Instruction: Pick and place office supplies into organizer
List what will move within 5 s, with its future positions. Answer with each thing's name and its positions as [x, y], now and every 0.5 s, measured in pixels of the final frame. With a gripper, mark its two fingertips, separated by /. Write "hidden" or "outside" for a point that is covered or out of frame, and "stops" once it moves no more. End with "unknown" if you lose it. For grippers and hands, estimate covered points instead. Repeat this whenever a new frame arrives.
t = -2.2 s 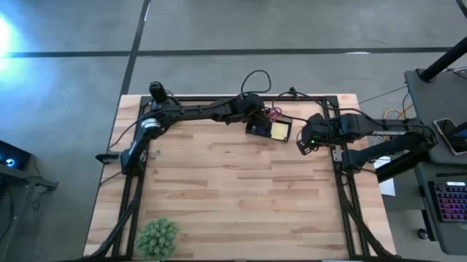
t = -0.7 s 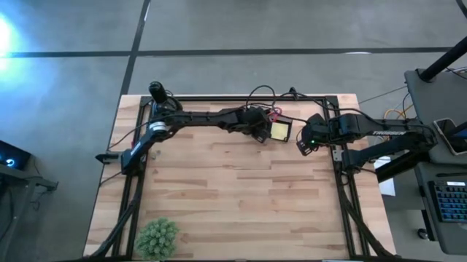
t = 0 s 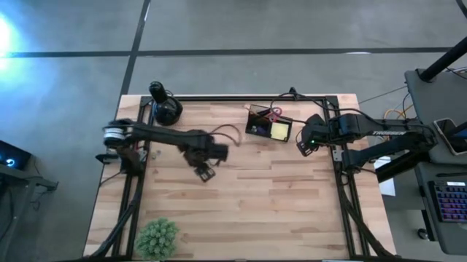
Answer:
robot's left gripper: [195, 163]/[199, 169] [157, 170]/[162, 176] [156, 173]/[160, 177] [172, 165]/[177, 166] [195, 142]/[198, 137] [193, 158]/[196, 153] [190, 163]/[191, 159] [163, 163]/[164, 158] [156, 174]/[156, 170] stops

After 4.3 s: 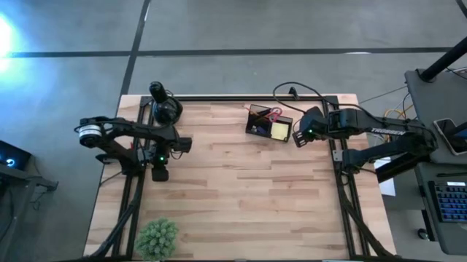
robot's left gripper: [157, 176]/[157, 171] [157, 173]/[157, 168] [159, 173]/[159, 169] [164, 171]/[164, 166] [165, 170]/[166, 166] [167, 170]/[168, 165] [164, 170]/[165, 166] [159, 172]/[161, 167] [160, 172]/[161, 167] [162, 177]/[163, 173] [155, 174]/[157, 169]

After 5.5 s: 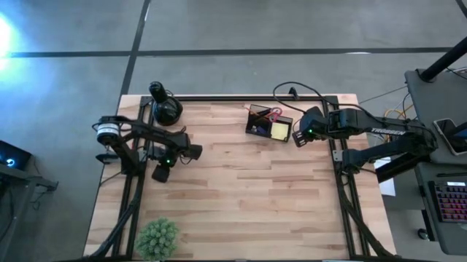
robot's left gripper: [162, 173]/[164, 169] [162, 171]/[165, 167] [163, 174]/[165, 172] [161, 181]/[162, 180] [162, 182]/[163, 180] [161, 179]/[162, 178] [160, 180]/[162, 177] stops

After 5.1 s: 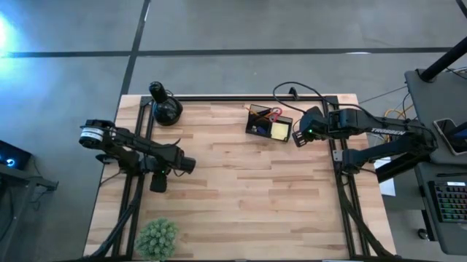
robot's left gripper: [159, 179]/[161, 174] [161, 179]/[162, 173] [162, 178]/[164, 170] [163, 177]/[165, 171] [163, 176]/[165, 170] [166, 175]/[167, 169] [165, 174]/[165, 169] [165, 174]/[165, 168] [165, 173]/[165, 169] stops

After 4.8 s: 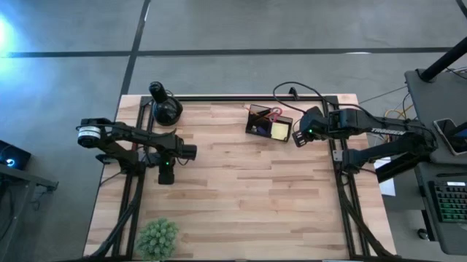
robot's left gripper: [168, 172]/[168, 169] [172, 168]/[172, 165] [185, 157]/[185, 154] [203, 144]/[203, 143] [228, 131]/[229, 130] [240, 115]/[241, 114] [255, 125]/[256, 124] [255, 126]/[256, 125] [254, 121]/[256, 119] [252, 124]/[256, 122] [250, 124]/[257, 120]

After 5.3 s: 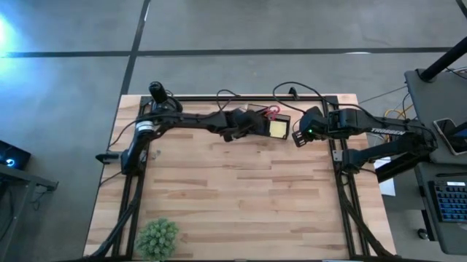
robot's left gripper: [249, 130]/[255, 127] [214, 145]/[215, 143] [193, 159]/[196, 157] [177, 158]/[184, 152] [158, 153]/[165, 148] [160, 164]/[164, 156] [156, 157]/[157, 157] [158, 156]/[158, 155] [152, 162]/[152, 162] [156, 153]/[156, 153] [157, 149]/[157, 149]

